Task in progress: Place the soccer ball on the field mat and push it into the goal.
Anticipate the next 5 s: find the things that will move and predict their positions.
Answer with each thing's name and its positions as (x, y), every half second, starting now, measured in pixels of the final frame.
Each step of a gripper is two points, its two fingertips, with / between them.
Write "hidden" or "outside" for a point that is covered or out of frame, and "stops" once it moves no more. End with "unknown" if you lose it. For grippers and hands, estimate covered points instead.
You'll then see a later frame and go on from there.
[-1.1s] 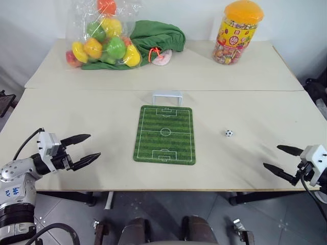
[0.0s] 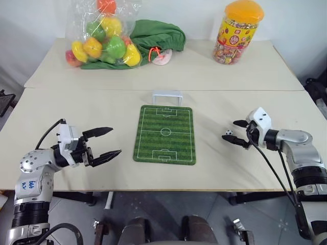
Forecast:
small soccer ball: (229, 133) (228, 132) (177, 143) (163, 150) (160, 154) (160, 156) (161, 156) hidden hidden (165, 128) (168, 97)
left gripper: (113, 129)/(122, 151) (113, 130)/(122, 152) (110, 137)/(118, 158) (105, 141)/(113, 162) (100, 141)/(109, 162) (99, 139)/(108, 160) (100, 140)/(108, 161) (99, 140)/(108, 161) (99, 140)/(108, 161) (95, 134)/(106, 153) (91, 124)/(104, 142)
right gripper: (233, 122)/(222, 136) (224, 128)/(221, 134) (173, 138)/(172, 146) (158, 145)/(158, 154) (154, 147)/(154, 159) (153, 145)/(153, 163) (150, 145)/(151, 163) (151, 152)/(152, 161) (150, 156)/(150, 160) (170, 135)/(170, 137) (196, 107)/(196, 109)

